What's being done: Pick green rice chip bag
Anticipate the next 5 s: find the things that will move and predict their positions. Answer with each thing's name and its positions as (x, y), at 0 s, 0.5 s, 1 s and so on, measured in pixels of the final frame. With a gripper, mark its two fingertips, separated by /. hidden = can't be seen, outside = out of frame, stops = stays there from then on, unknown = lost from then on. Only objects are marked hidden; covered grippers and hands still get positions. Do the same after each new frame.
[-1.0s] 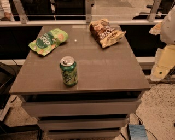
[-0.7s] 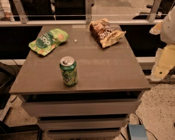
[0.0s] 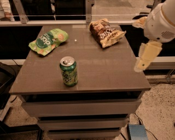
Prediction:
green rice chip bag: (48, 42) (48, 42) (48, 42) (48, 42) (48, 42) (48, 42) (48, 41) (47, 41) (46, 40) (46, 39) (47, 35)
robot gripper: (137, 70)/(133, 25) (114, 59)/(108, 17) (107, 57)/(100, 16) (100, 56)/(95, 16) (84, 52)/(81, 17) (73, 47)/(71, 14) (65, 45)/(64, 17) (58, 44)/(58, 22) (52, 44)/(53, 28) (53, 42)/(54, 27) (54, 37)/(54, 23)

